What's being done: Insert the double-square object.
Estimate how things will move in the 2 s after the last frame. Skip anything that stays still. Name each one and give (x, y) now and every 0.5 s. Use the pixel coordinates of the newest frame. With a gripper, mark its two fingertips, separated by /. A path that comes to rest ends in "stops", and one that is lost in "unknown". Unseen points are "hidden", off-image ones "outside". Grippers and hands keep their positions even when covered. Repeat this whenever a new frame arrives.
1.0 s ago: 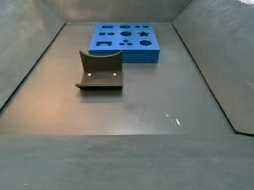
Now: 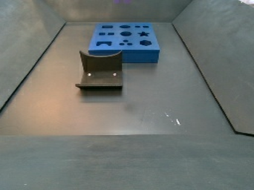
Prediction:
purple double-square peg: (122, 1) (114, 4) (107, 7) (106, 14) (105, 19)
robot gripper: outside outside (98, 1)/(117, 2) (97, 10)/(115, 10) (96, 17)/(114, 17)

